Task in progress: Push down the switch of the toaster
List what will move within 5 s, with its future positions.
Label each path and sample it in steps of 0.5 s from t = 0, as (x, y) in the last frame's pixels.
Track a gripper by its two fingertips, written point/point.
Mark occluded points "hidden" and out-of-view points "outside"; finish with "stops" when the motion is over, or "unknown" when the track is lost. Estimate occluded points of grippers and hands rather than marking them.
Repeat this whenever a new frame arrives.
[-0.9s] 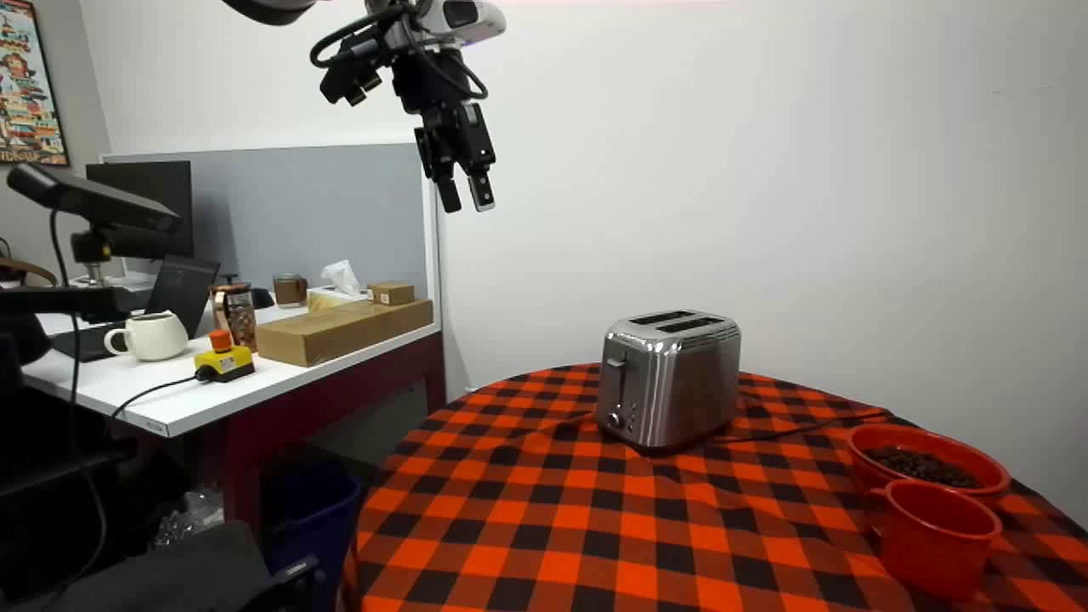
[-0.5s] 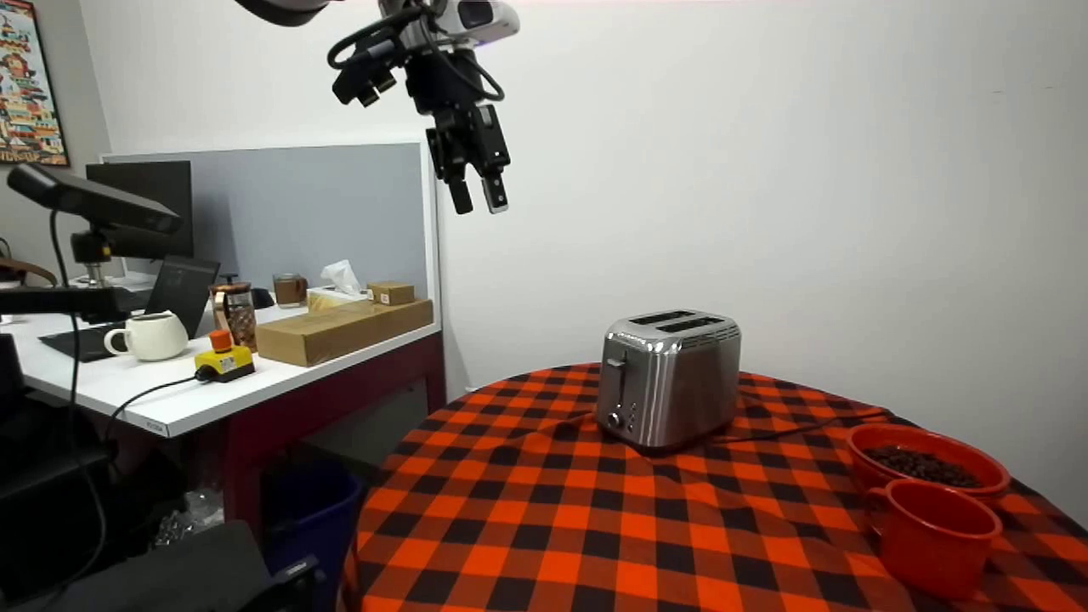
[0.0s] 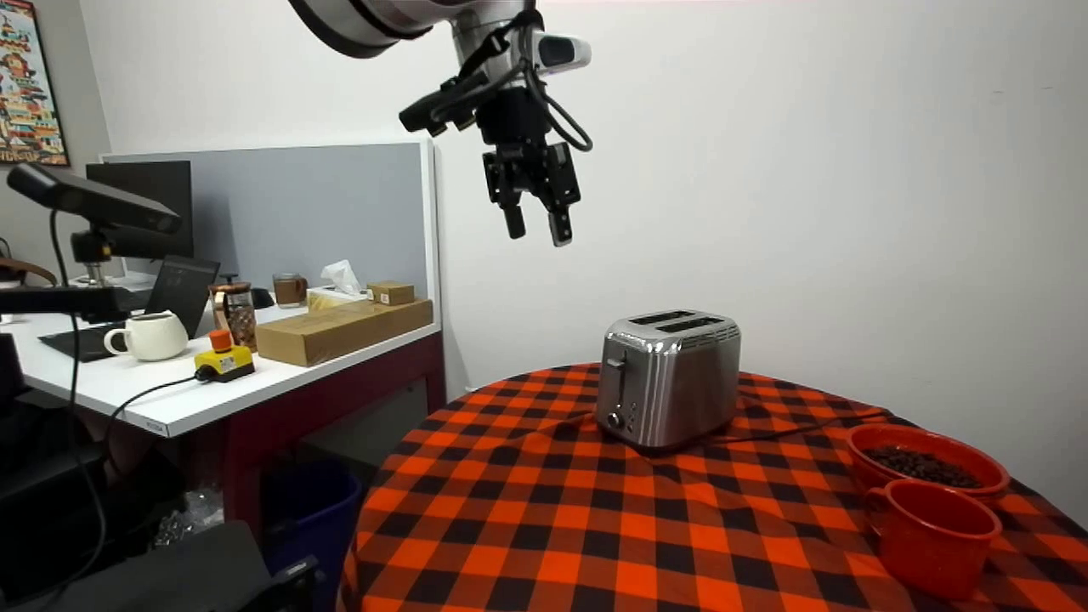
toaster lever switch: (614, 362) (614, 362) (614, 362) (614, 362) (614, 362) (614, 362) (614, 362) (614, 369) (614, 380) (616, 394) (617, 403)
gripper: (563, 244)/(522, 238) (581, 311)/(556, 304) (607, 340)/(606, 340) (646, 347)/(645, 347) (648, 330)/(647, 330) (638, 338)/(637, 338) (628, 335)/(628, 335) (611, 362)/(611, 362) (618, 376)/(618, 376) (623, 394)/(623, 394) (623, 401)/(622, 400)

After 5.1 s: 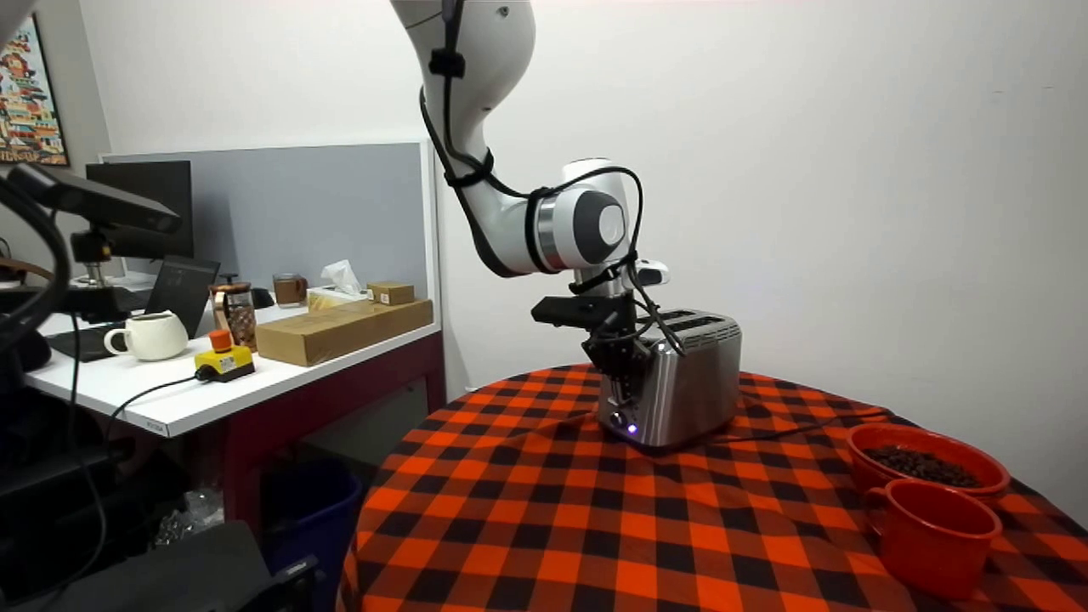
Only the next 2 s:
gripper: (623, 400)/(623, 400) (635, 390)/(615, 382) (584, 324)/(549, 309) (460, 283)/(425, 271) (419, 253)/(381, 250)

